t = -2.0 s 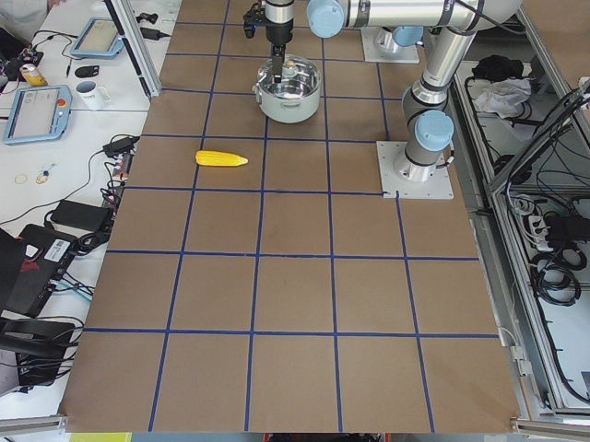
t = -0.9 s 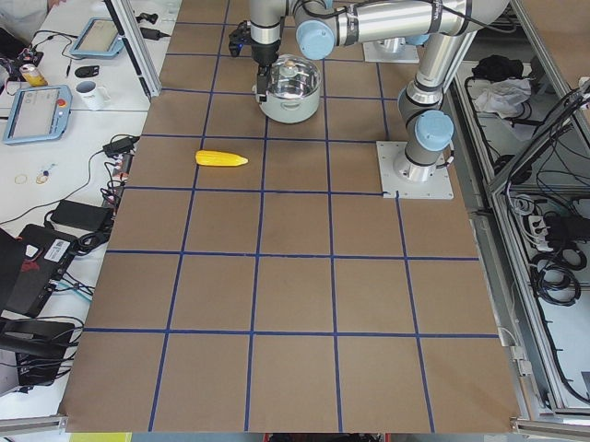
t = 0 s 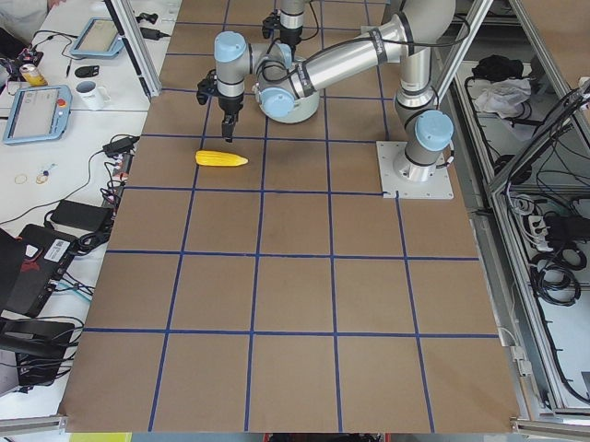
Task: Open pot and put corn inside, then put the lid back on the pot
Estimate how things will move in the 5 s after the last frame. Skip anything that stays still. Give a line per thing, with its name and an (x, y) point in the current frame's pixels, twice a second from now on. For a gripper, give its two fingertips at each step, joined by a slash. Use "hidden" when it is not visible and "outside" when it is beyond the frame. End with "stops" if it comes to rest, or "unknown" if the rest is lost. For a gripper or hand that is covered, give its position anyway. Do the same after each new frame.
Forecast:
yellow corn cob: (220, 159) (220, 159) (220, 159) (223, 148) (227, 127) (231, 106) (252, 94) (275, 83) (288, 79) (287, 85) (287, 91)
glass pot lid: (289, 75) (288, 75) (280, 45) (275, 26) (274, 15) (273, 4) stops
robot's left gripper: (230, 143)/(235, 124) (228, 159)/(233, 140) (229, 167)/(233, 148) (227, 167)/(230, 157) (225, 157)/(227, 148) (238, 120)/(238, 113) (260, 73)/(260, 67) (288, 76)/(289, 71) (297, 87)/(298, 83) (293, 92)/(294, 88) (292, 94)/(294, 83)
robot's right gripper: (286, 76)/(290, 62) (287, 75)/(288, 67) (279, 53)/(280, 46) (271, 4)/outside outside stops

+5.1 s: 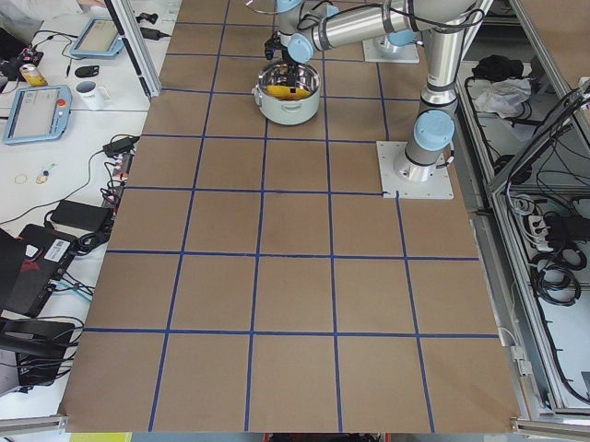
glass pot lid: (273, 3) (273, 3) (275, 20) (282, 49) (286, 63) (290, 74) stops
robot's left gripper: (293, 93)/(295, 80) (286, 72)/(287, 57) (263, 59)/(262, 42) (249, 84)/(246, 66) (249, 88)/(246, 69) (250, 79)/(249, 61) (252, 75)/(251, 57) stops
robot's right gripper: outside outside (273, 12)/(274, 6) (279, 44)/(281, 37) (288, 70)/(290, 63) (288, 74)/(289, 66) stops

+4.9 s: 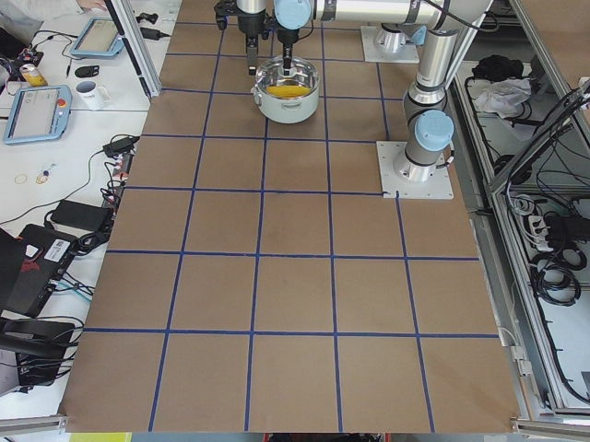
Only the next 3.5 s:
robot's right gripper: (285, 74)/(285, 66) (283, 72)/(284, 60) (273, 33)/(274, 20) outside outside stops

